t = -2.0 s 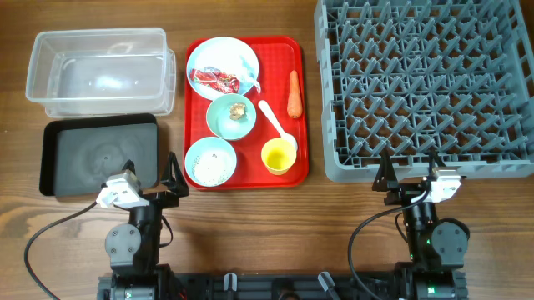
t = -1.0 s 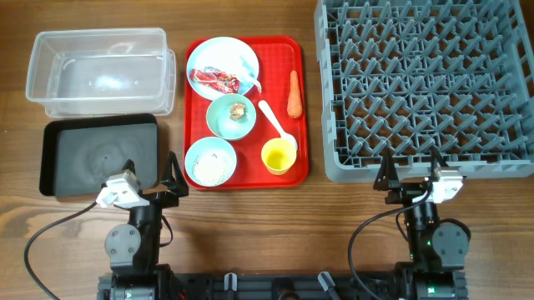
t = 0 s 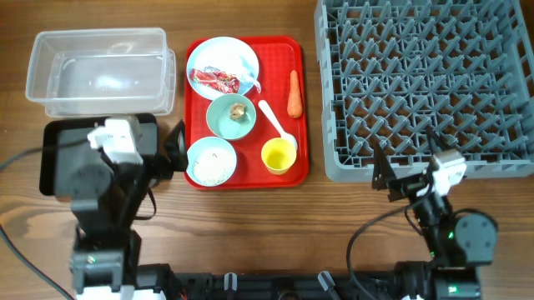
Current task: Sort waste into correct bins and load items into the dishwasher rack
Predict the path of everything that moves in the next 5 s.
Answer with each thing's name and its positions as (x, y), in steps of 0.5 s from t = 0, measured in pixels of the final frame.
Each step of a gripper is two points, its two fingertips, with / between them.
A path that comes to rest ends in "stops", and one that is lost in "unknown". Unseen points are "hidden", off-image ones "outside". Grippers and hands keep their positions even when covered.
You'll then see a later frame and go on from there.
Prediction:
red candy wrapper: (214, 80) (214, 80) (214, 80) (214, 80) (215, 80) (219, 81) (225, 83) (207, 68) (160, 45) (134, 69) (107, 93)
crumpled white napkin: (236, 67) (236, 67) (236, 67) (236, 67) (236, 67) (236, 70) (237, 74) (217, 62) (172, 39) (142, 57) (111, 74)
robot's left gripper: (136, 120)/(181, 122) (131, 57)/(180, 55) (187, 75)/(230, 74) (187, 15)/outside (207, 75)/(239, 54) (212, 81)/(242, 61) (227, 75)/(231, 73) (229, 71)/(229, 71) (126, 26)/(126, 26) (84, 84)/(104, 50) (109, 66)/(138, 36)
robot's right gripper: (370, 151)/(420, 136) (372, 125)/(420, 114) (367, 117)/(411, 111) (367, 117)/(410, 115) (366, 120)/(409, 119) (366, 121)/(409, 120) (366, 121)/(409, 122) (367, 120)/(409, 120) (367, 117)/(409, 119) (367, 117)/(409, 119) (368, 113)/(410, 115)

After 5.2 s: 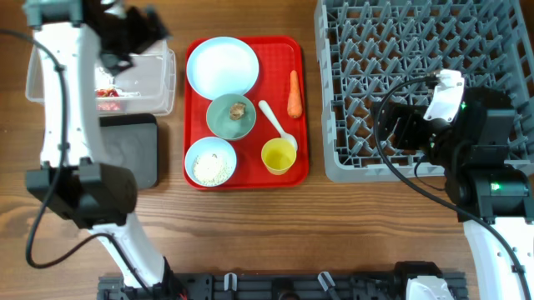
green bowl: (231, 117) (231, 117) (231, 117) (231, 117) (231, 117) (231, 117) (194, 113) (143, 127) (119, 138) (118, 135) (109, 135)
brown food scrap: (238, 111) hidden hidden hidden hidden hidden (157, 121) (136, 129) (111, 148) hidden (97, 179)
robot's left gripper: (145, 63)/(180, 39) (227, 92)/(265, 92) (251, 102)/(283, 109) (254, 114)/(273, 114) (259, 118)/(263, 118) (258, 116)/(258, 116) (230, 92)/(230, 92) (157, 107)/(157, 107) (116, 124)/(116, 124) (109, 123)/(109, 123) (96, 126)/(96, 126)

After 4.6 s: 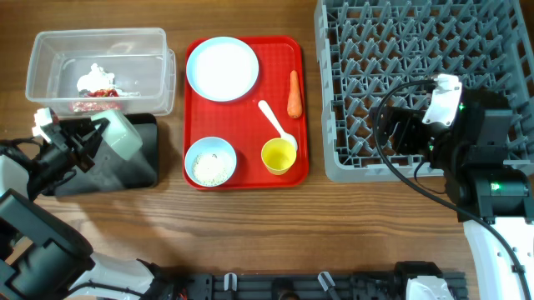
green bowl: (119, 133) (107, 136) (117, 114) (161, 90) hidden (236, 119) stops
brown food scrap: hidden (97, 179) (84, 171) hidden (77, 165) stops
robot's left gripper: (108, 121)/(107, 121) (94, 124)/(94, 124) (99, 116)/(99, 116) (162, 70)/(162, 70) (252, 102)/(252, 102) (255, 115)/(255, 115) (250, 117)/(262, 119) (232, 116)/(258, 116) (223, 154)/(248, 153) (227, 167)/(239, 166) (233, 164)/(233, 164)

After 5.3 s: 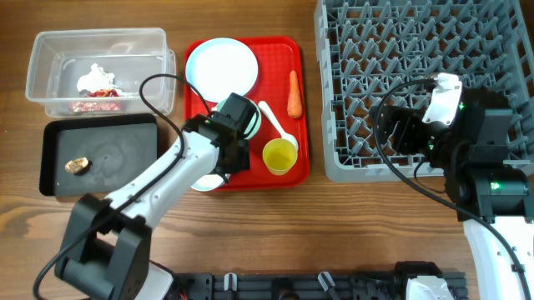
light blue bowl: (206, 167) (168, 155) (134, 144) (124, 142) (118, 145) (107, 137) (100, 128) (99, 126) (131, 124) (164, 122) (201, 146)
white rice: (207, 172) (168, 161) (132, 152) (121, 153) (114, 164) (106, 169) stops
robot's left gripper: (231, 164)/(231, 164) (203, 141)/(203, 141) (138, 128)/(138, 128) (128, 128)/(128, 128) (116, 132)/(116, 132) (97, 124)/(97, 124) (87, 115)/(87, 115) (78, 115)/(78, 115) (84, 114)/(84, 114) (153, 104)/(153, 104) (219, 142)/(219, 142)

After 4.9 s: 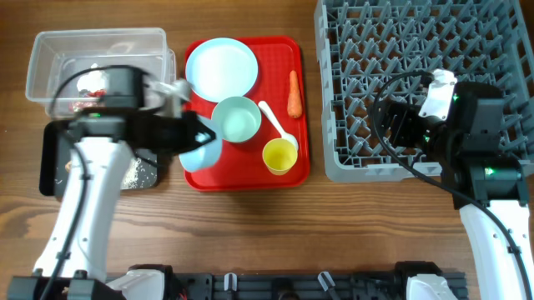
light blue bowl: (199, 144) (208, 157) (209, 164) stops
orange carrot: (295, 95) (295, 95) (295, 95) (295, 95) (295, 95) (293, 95) (291, 96) (289, 96) (287, 95) (284, 91) (191, 105)
robot's left gripper: (216, 137)/(216, 137) (232, 151)/(232, 151) (226, 160)/(238, 159) (230, 143)/(248, 142) (244, 79)/(283, 81) (266, 81)/(298, 91) (274, 89)/(302, 100) (281, 93)/(297, 100) (285, 92)/(292, 95) (279, 81)/(287, 84) (181, 91)/(191, 90)

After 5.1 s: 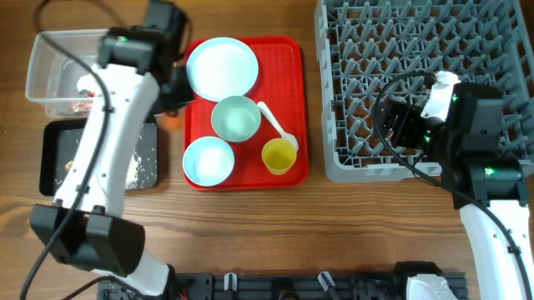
brown food scrap: (77, 165) hidden hidden hidden (63, 138) stops
orange carrot: (173, 108) (150, 126) (128, 145) (110, 159) (109, 159) stops
yellow cup: (279, 156) (279, 156) (279, 156) (279, 156) (279, 156) (279, 156) (279, 156) (279, 157) (282, 162) (281, 131) (288, 73)
robot's left gripper: (160, 107)/(170, 105) (107, 153)/(115, 147) (104, 168)/(112, 154) (86, 137)/(101, 115) (194, 130)/(216, 126) (218, 141)/(238, 140) (235, 129)/(256, 132) (258, 140)/(276, 145) (272, 157)/(274, 158) (273, 127)/(273, 127) (277, 70)/(277, 70)
robot's right gripper: (370, 114)/(411, 121) (370, 115)/(411, 122) (370, 116)/(411, 122) (370, 116)/(411, 123) (370, 116)/(411, 123) (370, 116)/(411, 123) (368, 115)/(409, 122) (367, 115)/(407, 123) (367, 115)/(407, 123) (349, 108)/(385, 107) (320, 111)/(338, 82)

